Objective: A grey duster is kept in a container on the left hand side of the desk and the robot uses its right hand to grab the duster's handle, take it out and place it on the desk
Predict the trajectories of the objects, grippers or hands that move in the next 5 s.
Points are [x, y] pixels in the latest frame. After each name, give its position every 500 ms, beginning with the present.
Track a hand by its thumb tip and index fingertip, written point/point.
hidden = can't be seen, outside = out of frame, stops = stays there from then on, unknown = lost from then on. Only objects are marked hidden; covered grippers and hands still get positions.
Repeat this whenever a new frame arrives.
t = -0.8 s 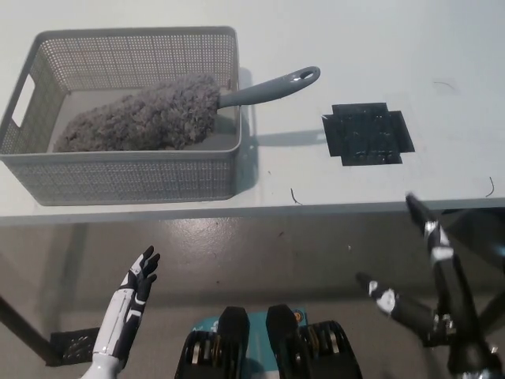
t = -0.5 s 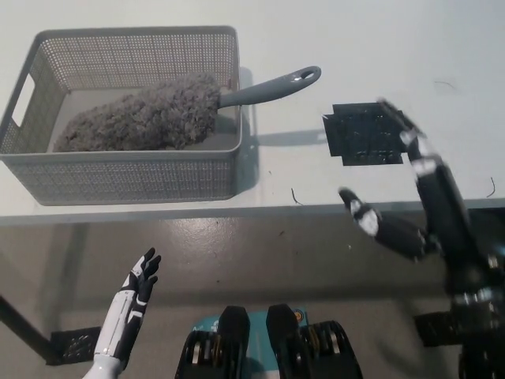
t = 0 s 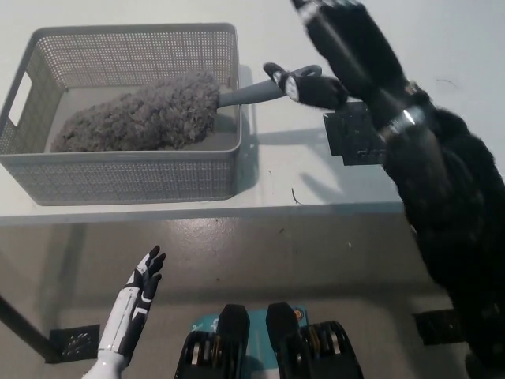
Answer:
grey fluffy duster: [172, 111] [172, 111] [181, 108] [179, 108] [178, 108] [162, 89] [163, 70] [174, 56] [284, 3] [375, 3] [407, 19]
left robot hand: [160, 276]/[164, 254] [163, 272]/[173, 241] [174, 274]/[183, 239] [180, 275]/[188, 240] [185, 277]/[193, 243] [189, 281]/[196, 247] [191, 283]/[198, 251] [193, 283]/[199, 253] [198, 287]/[204, 255] [196, 293]/[200, 258] [190, 297]/[194, 260]
right robot hand: [267, 67]/[282, 0] [268, 84]/[242, 13] [284, 87]/[264, 36] [284, 90]/[257, 29] [288, 102]/[264, 40] [285, 119]/[271, 84] [278, 118]/[272, 103] [271, 107]/[264, 98] [294, 57]/[289, 45] [370, 43]/[365, 21] [428, 80]/[424, 46]

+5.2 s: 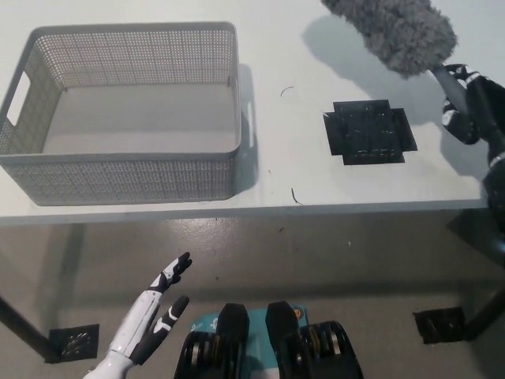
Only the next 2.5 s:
grey fluffy duster: [404, 30] [365, 81] [347, 130] [351, 138] stops
right robot hand: [447, 107]/[442, 69] [464, 130]/[451, 101] [433, 160]/[411, 101] [451, 174]/[428, 110] [467, 115]/[478, 20] [424, 253]/[438, 153]

